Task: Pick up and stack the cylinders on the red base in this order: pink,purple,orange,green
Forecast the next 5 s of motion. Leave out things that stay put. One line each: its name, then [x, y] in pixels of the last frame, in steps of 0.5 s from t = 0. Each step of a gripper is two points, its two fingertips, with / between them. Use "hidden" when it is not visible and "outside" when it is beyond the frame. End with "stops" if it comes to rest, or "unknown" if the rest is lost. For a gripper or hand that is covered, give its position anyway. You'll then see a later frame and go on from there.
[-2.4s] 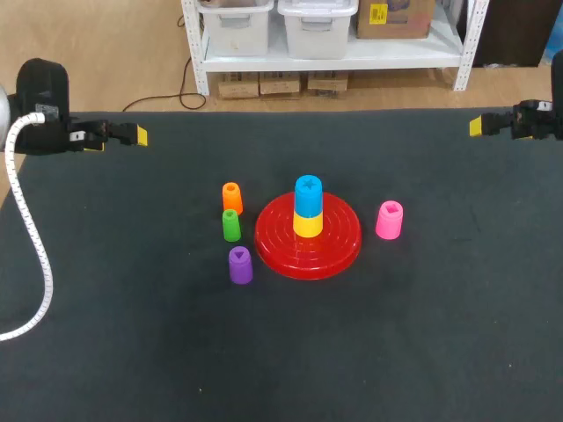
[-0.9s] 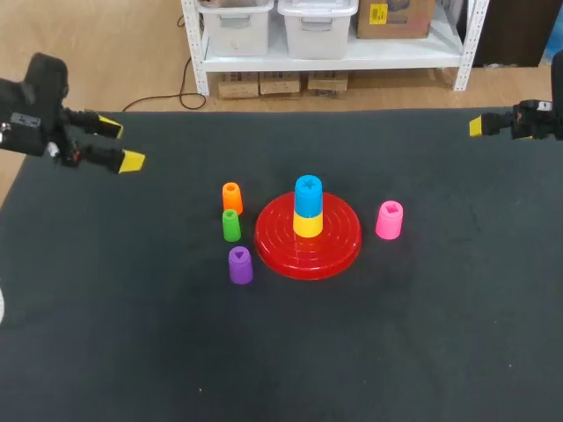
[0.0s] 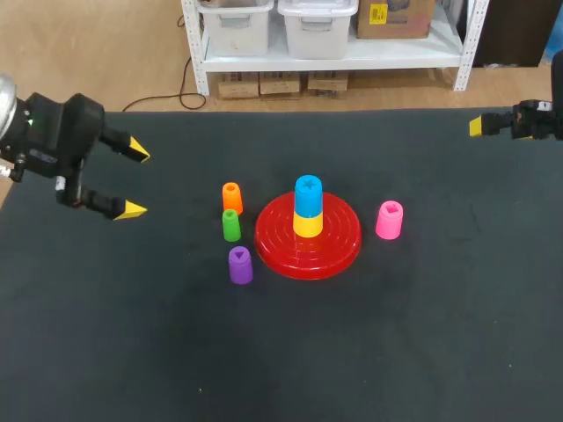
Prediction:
robot's right gripper: [470, 140]/[509, 143] [470, 140]/[509, 143] [470, 140]/[509, 143] [470, 140]/[509, 143] [455, 152]/[492, 138] [449, 179]/[478, 142] [419, 202]/[439, 163] [395, 234]/[414, 195] [392, 241]/[409, 202] [385, 241]/[401, 204] [385, 242]/[403, 205]

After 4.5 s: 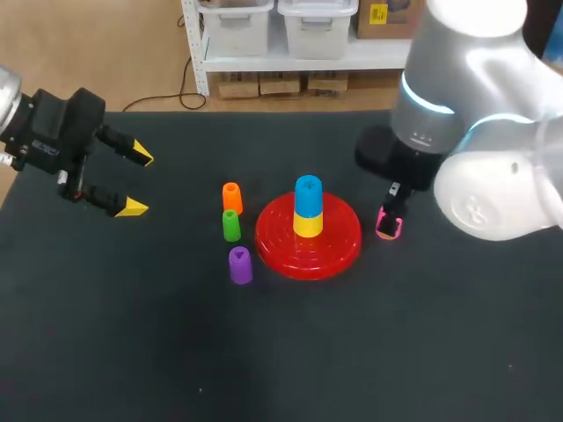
pink cylinder: [389, 220] [389, 220] [389, 220] [389, 221] [388, 222] [373, 162] [338, 158] [312, 163] [309, 167] [310, 171] [310, 175]
robot's right gripper: [385, 241]/[401, 204] [385, 242]/[403, 205] [382, 245]/[401, 207] [384, 236]/[394, 215] [384, 234]/[391, 218] [371, 176]/[378, 158] [335, 167]/[340, 146] [312, 176]/[316, 157] [308, 181]/[311, 162] [309, 185]/[312, 167] [309, 188]/[312, 170]

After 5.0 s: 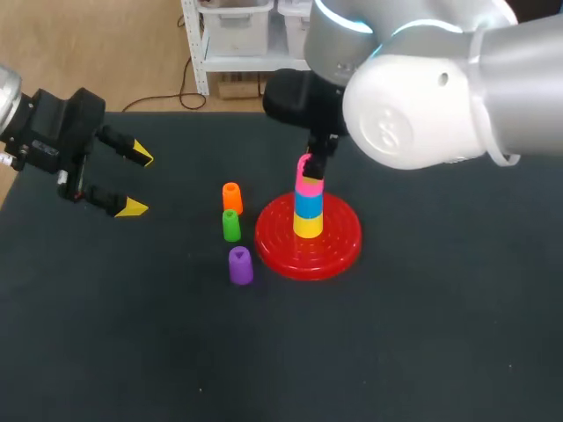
robot's right gripper: [309, 188]/[312, 170] [311, 190]/[315, 173] [310, 193]/[312, 175] [309, 193]/[311, 175] [303, 191]/[309, 147] [287, 209]/[281, 158] [270, 258]/[258, 208] [258, 283]/[246, 233] [249, 293]/[236, 244] stops

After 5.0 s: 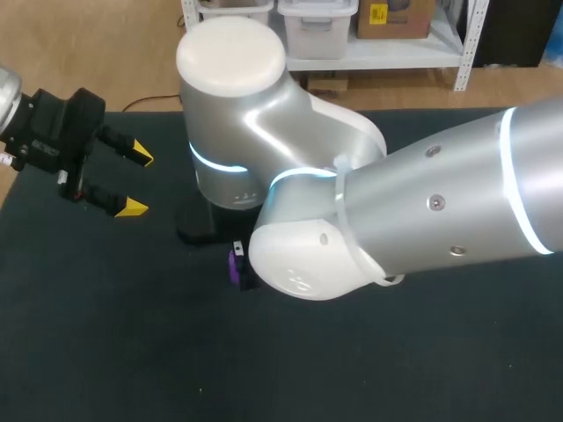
purple cylinder: [240, 266] [240, 266] [240, 266] [241, 266] [241, 266] [243, 249] [259, 179] [289, 138] [305, 142] [311, 149] [311, 152]
robot's right gripper: [249, 291]/[240, 244] [248, 290]/[239, 244] [248, 293]/[238, 247] [247, 294]/[239, 249] [244, 280]/[241, 263] [245, 261]/[243, 244] [263, 191]/[262, 173] [291, 152]/[291, 135] [303, 155]/[303, 138] [313, 164]/[314, 147] [311, 168]/[311, 151]

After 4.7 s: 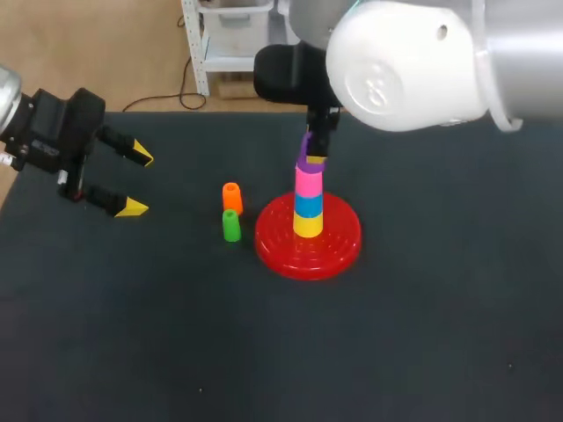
robot's right gripper: [313, 167]/[313, 151] [311, 166]/[311, 150] [310, 167]/[310, 151] [311, 170]/[311, 154] [310, 170]/[311, 154] [300, 169]/[301, 133] [273, 157]/[272, 110] [238, 169]/[237, 126] [235, 191]/[238, 150] [233, 202]/[236, 161] [231, 201]/[236, 162]

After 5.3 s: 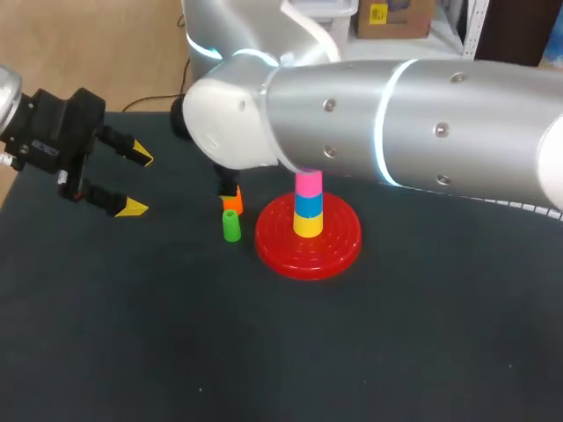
orange cylinder: [232, 199] [232, 199] [232, 199] [232, 199] [232, 199] [232, 199] [232, 198] [229, 178] [245, 132] [272, 94] [300, 84]
robot's right gripper: [230, 205]/[235, 168] [235, 212]/[239, 175] [235, 217]/[240, 180] [236, 218]/[240, 181] [234, 219]/[239, 182] [236, 210]/[238, 194] [236, 209]/[237, 196] [232, 188]/[234, 175] [235, 141]/[235, 128] [278, 102]/[277, 87] [307, 100]/[307, 84]

